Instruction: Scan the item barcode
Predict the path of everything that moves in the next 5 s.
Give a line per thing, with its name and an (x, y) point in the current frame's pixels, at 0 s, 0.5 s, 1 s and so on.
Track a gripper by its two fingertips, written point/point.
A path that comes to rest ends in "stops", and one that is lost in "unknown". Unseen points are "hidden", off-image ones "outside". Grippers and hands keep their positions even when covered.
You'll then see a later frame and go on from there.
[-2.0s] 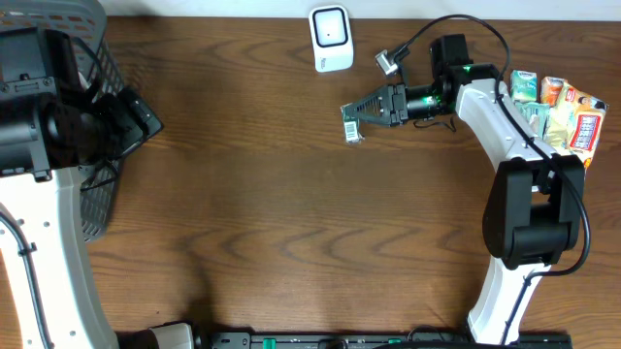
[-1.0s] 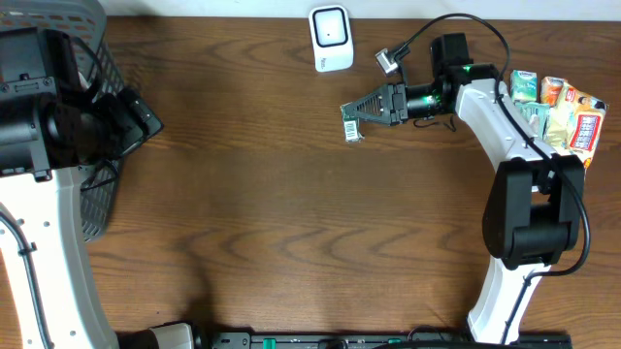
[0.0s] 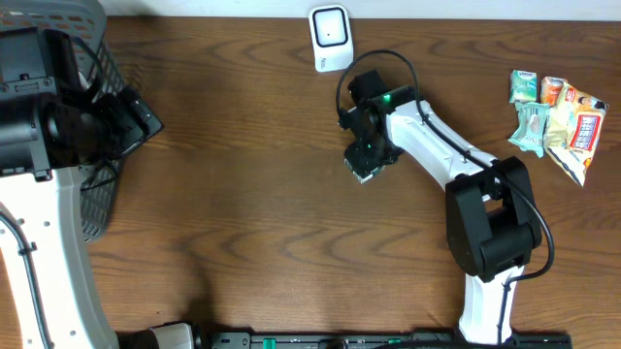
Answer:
small dark green packet with round label: (364, 164) (364, 164) (364, 164) (364, 164) (371, 167) (365, 140) (359, 113) (340, 26) (329, 15) (345, 27) hidden
robot's right gripper: (359, 171)/(382, 156) (331, 158)/(374, 162) (350, 155)/(385, 175) (348, 157)/(378, 178) (353, 162)/(389, 178) (359, 165)/(383, 174) (342, 106)/(363, 112) (332, 19)/(354, 25) outside/(342, 4) (349, 22)/(370, 27) (538, 60)/(563, 69)

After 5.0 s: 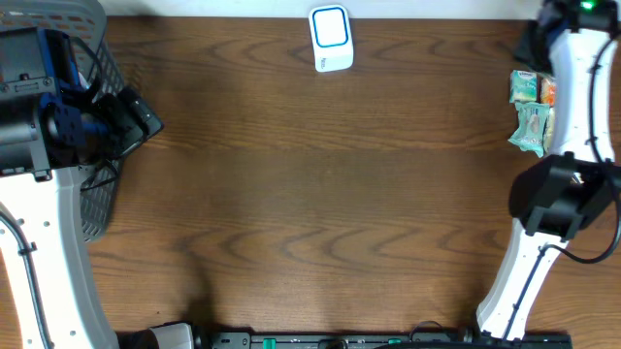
robot's right gripper: (538, 60)/(563, 69) (544, 75)/(591, 98) (506, 68)/(560, 98) (462, 167)/(526, 177) (460, 223)/(523, 231) (464, 210)/(525, 216) (443, 208)/(496, 203) (426, 206)/(476, 196) (430, 203)/(482, 194) (440, 200)/(492, 195) (439, 200)/(492, 195)

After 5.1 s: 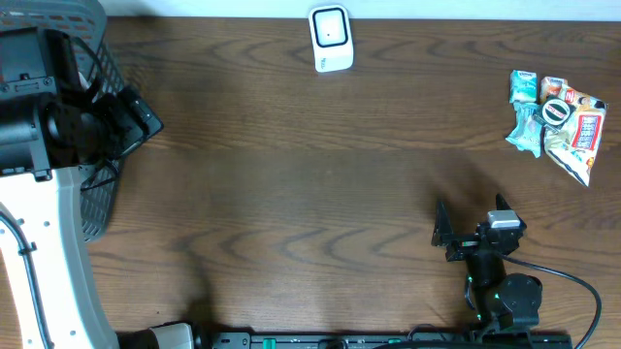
robot's left gripper: (98, 156)/(150, 121) (98, 156)/(150, 121) (80, 162)/(136, 129) (110, 195)/(173, 180) (145, 257)/(201, 251) (166, 201)/(221, 207) (169, 186)/(222, 193) (177, 193)/(227, 198) stops

